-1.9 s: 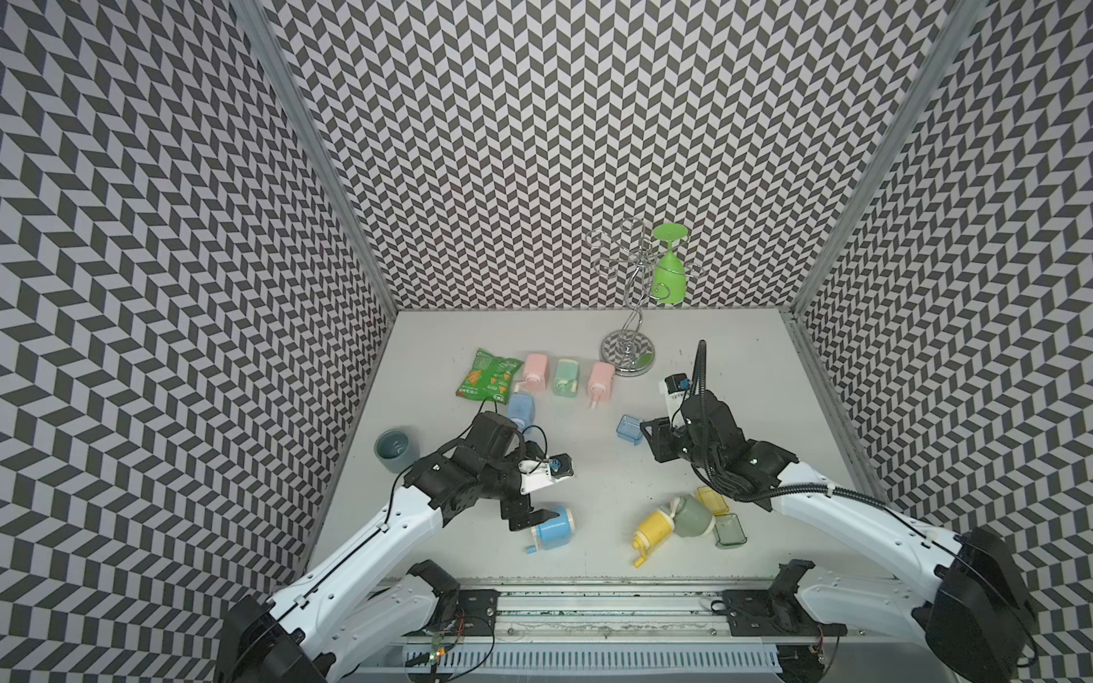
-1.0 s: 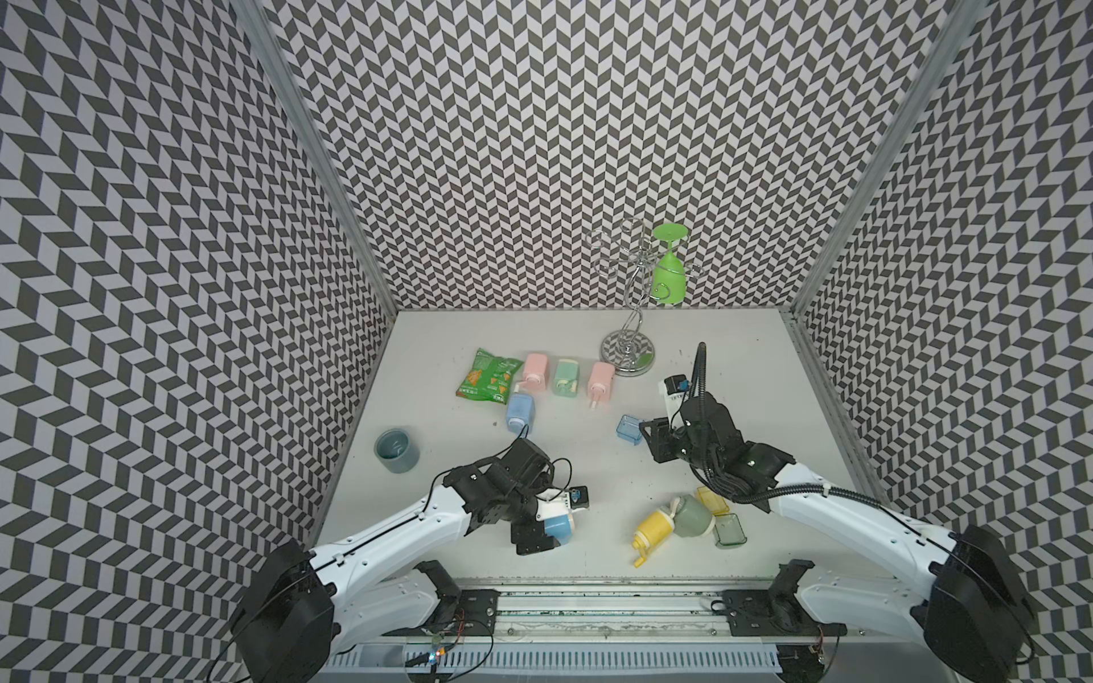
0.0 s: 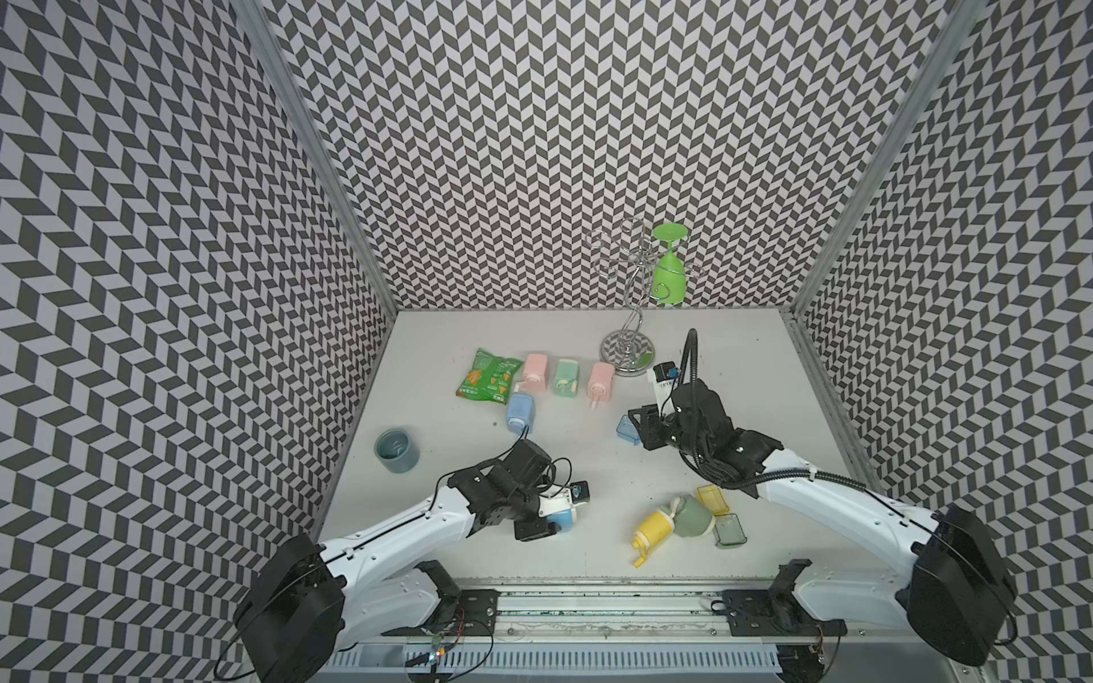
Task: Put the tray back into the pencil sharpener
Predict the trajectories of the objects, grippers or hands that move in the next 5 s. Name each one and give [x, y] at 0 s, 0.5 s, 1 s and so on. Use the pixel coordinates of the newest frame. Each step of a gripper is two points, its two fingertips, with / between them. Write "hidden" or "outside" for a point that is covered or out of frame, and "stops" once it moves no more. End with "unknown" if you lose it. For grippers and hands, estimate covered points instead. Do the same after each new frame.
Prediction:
bright blue pencil sharpener: [555, 521] [565, 478] [574, 458] [579, 454] [580, 455] [582, 450] stops
translucent blue tray: [630, 429] [630, 429] [630, 429] [630, 429] [630, 429] [630, 429] [630, 429] [623, 430] [614, 435] [606, 444] [603, 444]
left gripper: [558, 531]/[552, 507] [572, 488]/[562, 464] [579, 468]/[570, 444] [582, 464]/[574, 441] [583, 465]/[576, 441] [584, 461]/[578, 437] stops
right gripper: [628, 412]/[639, 423] [639, 400]/[647, 412] [651, 393]/[658, 406] [647, 398]/[656, 412] [647, 411]/[653, 426] [644, 423]/[641, 440] [638, 422]/[636, 436] [632, 423]/[630, 435] [623, 429]/[621, 441] [615, 435]/[613, 447] [611, 435]/[610, 447]

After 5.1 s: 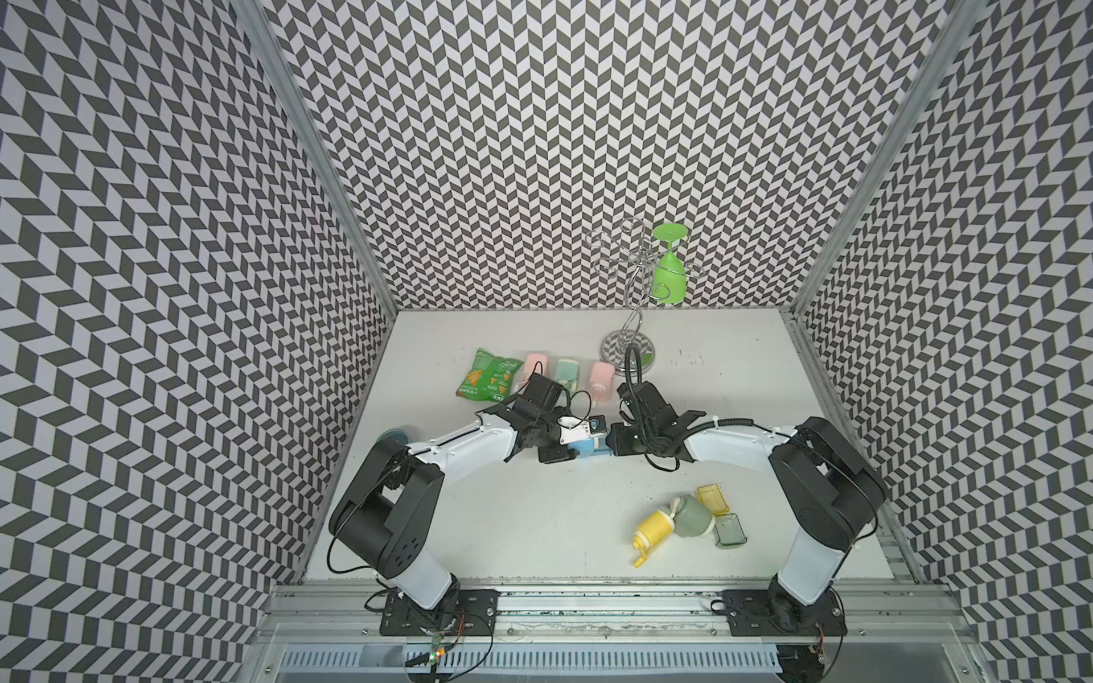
left gripper: [577, 456]/[574, 434] [577, 456]/[574, 434] [578, 456]/[574, 434] [579, 456]/[574, 434] [579, 456]/[574, 434] [581, 456]/[576, 434] [581, 456]/[576, 434] [581, 456]/[576, 434] [578, 453]/[570, 433] [572, 447]/[557, 432] [566, 440]/[544, 431]
right gripper: [610, 435]/[610, 447] [608, 435]/[608, 447] [609, 435]/[609, 447] [610, 435]/[610, 447] [608, 435]/[608, 447] [603, 434]/[603, 446] [613, 425]/[615, 435] [603, 437]/[604, 446] [604, 441]/[605, 450] [621, 432]/[624, 443] [637, 423]/[643, 437]

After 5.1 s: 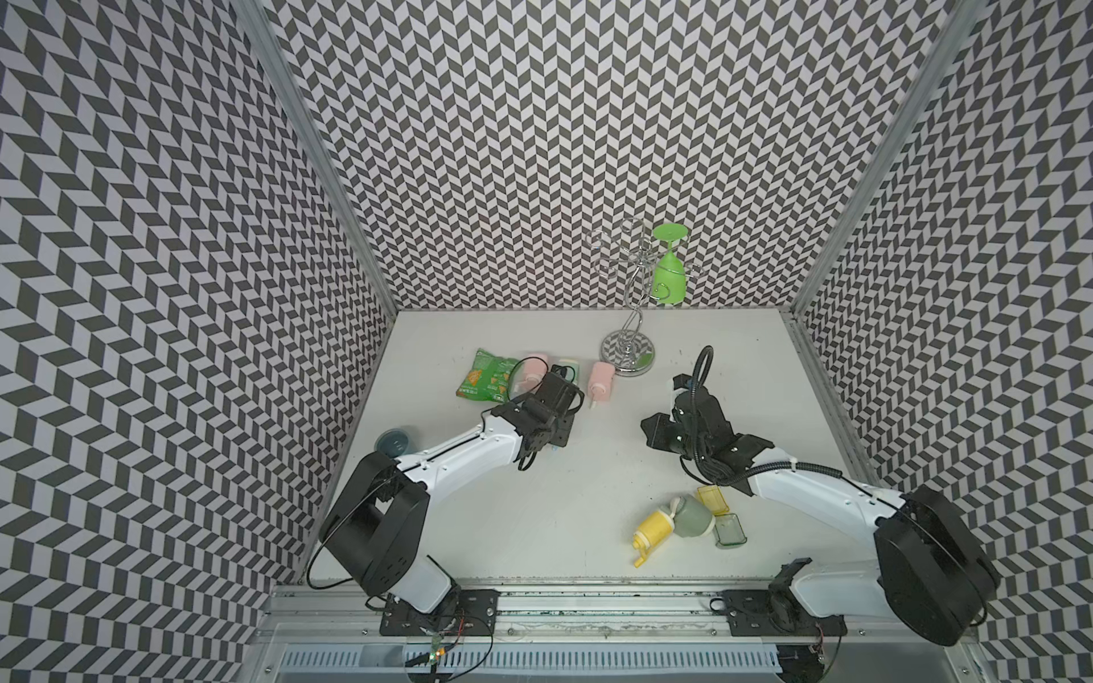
translucent yellow tray: [712, 500] [712, 500] [712, 500] [712, 500] [712, 500] [712, 500] [712, 500] [707, 499] [693, 487] stops
sage green pencil sharpener: [692, 516] [692, 516] [692, 516] [692, 516] [692, 516] [692, 516] [692, 516] [685, 514] [652, 490] [656, 461] [656, 461]
left gripper: [565, 439]/[541, 430] [564, 433]/[539, 427] [565, 429]/[537, 424] [568, 426]/[536, 420] [580, 420]/[548, 415] [596, 413]/[569, 410] [605, 423]/[581, 423] stops
right gripper: [640, 422]/[647, 435] [644, 423]/[650, 437] [647, 423]/[652, 437] [647, 423]/[652, 437] [671, 434]/[674, 447] [710, 451]/[710, 464] [717, 487]/[719, 499] [710, 487]/[714, 499] [705, 476]/[705, 490] [702, 464]/[704, 478] [688, 472]/[697, 486]

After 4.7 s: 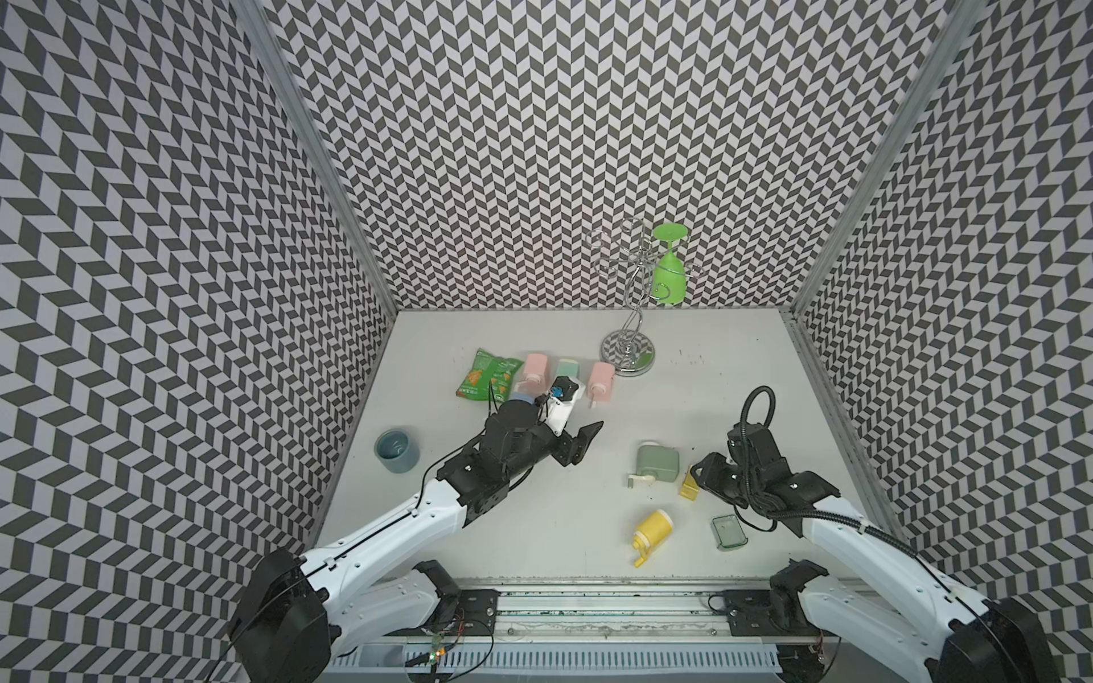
translucent yellow tray: [690, 485] [689, 484] [688, 479] [688, 478] [688, 478] [675, 444] [637, 432] [597, 456] stops
left gripper: [603, 422]/[579, 423] [603, 422]/[579, 423] [601, 423]/[578, 425] [600, 425]/[576, 427] [599, 425]/[576, 427] [590, 421]/[565, 424] [554, 412]/[532, 417] [509, 404]/[492, 411] [507, 406]/[488, 413] [577, 444]/[550, 442] [661, 555]/[646, 517]
right gripper: [692, 470]/[699, 483] [686, 474]/[696, 487] [686, 469]/[696, 483] [691, 461]/[698, 475] [692, 466]/[694, 478] [680, 438]/[682, 449] [638, 427]/[641, 436] [589, 448]/[594, 457] [589, 452]/[594, 466] [640, 393]/[656, 423] [687, 408]/[692, 434]

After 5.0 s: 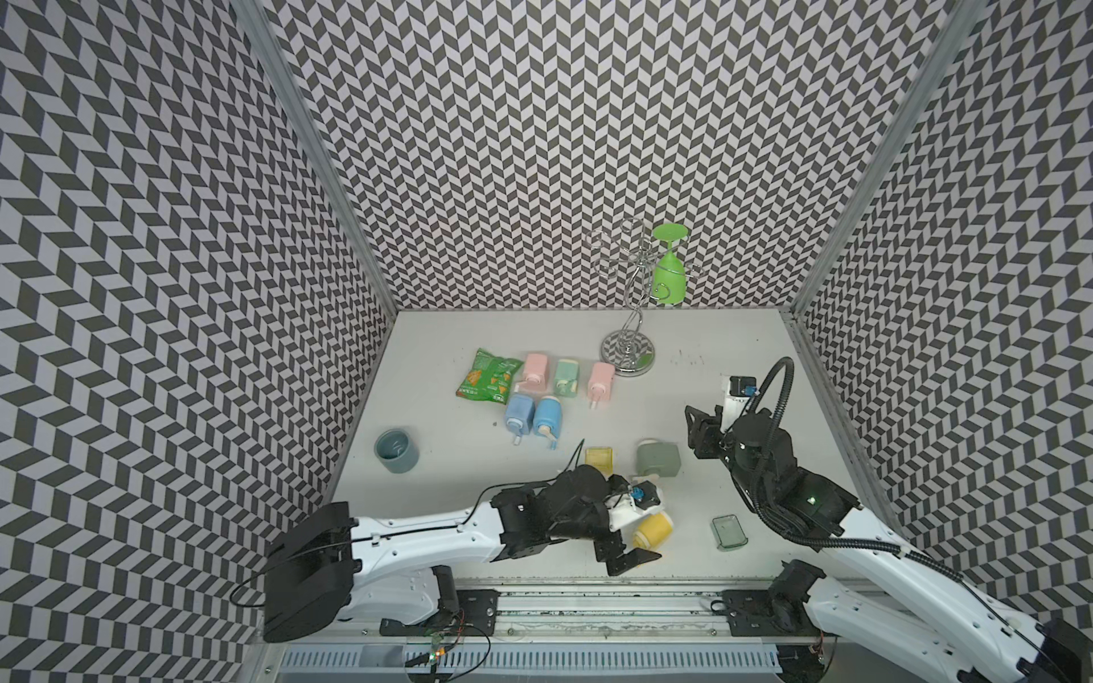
yellow pencil sharpener: [652, 533] [652, 533] [652, 533] [641, 525] [581, 480] [547, 464] [549, 473] [551, 476] [557, 476] stops
left gripper: [661, 555]/[646, 517] [673, 551]/[641, 521] [668, 547]/[640, 521] [652, 538]/[630, 513] [590, 492]/[574, 469] [554, 475]/[542, 452] [554, 485]/[543, 461] [556, 488]/[546, 464] [562, 486]/[552, 463] stops
right gripper: [687, 408]/[692, 434] [703, 408]/[707, 435] [708, 409]/[710, 437] [706, 411]/[708, 438] [675, 416]/[682, 441] [626, 436]/[631, 454] [605, 450]/[606, 462] [602, 452]/[604, 464] [596, 461]/[597, 473] stops

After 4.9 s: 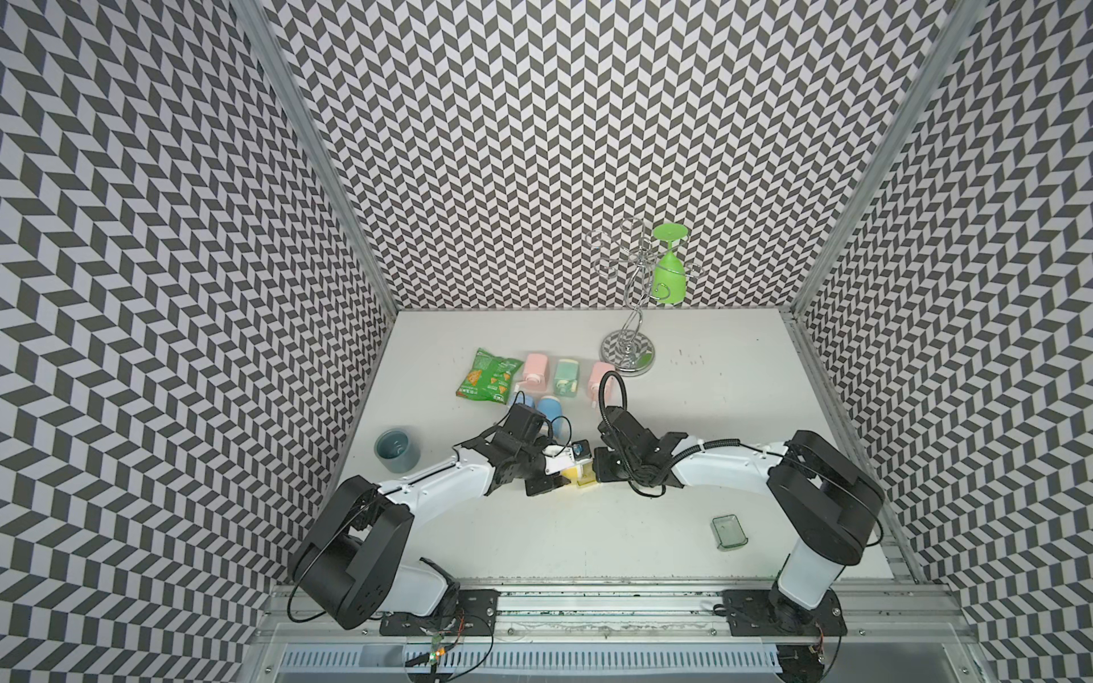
yellow pencil sharpener: [564, 475] [565, 476] [565, 476] [565, 477] [565, 478] [565, 478] [565, 478] [564, 477] [576, 461] [586, 447] [588, 439]
left gripper: [569, 483]/[558, 461] [570, 484]/[560, 462] [570, 486]/[560, 463] [570, 487]/[560, 464] [570, 487]/[560, 464] [570, 488]/[560, 464] [570, 488]/[560, 464] [569, 487]/[559, 463] [583, 470]/[568, 449] [596, 455]/[575, 441] [601, 446]/[576, 437]
right gripper: [594, 463]/[596, 475] [594, 462]/[596, 473] [590, 460]/[593, 472] [586, 463]/[590, 474] [592, 462]/[595, 473] [597, 460]/[600, 471] [588, 466]/[589, 476] [588, 459]/[591, 469] [614, 435]/[620, 449] [639, 422]/[644, 438] [647, 420]/[651, 437]

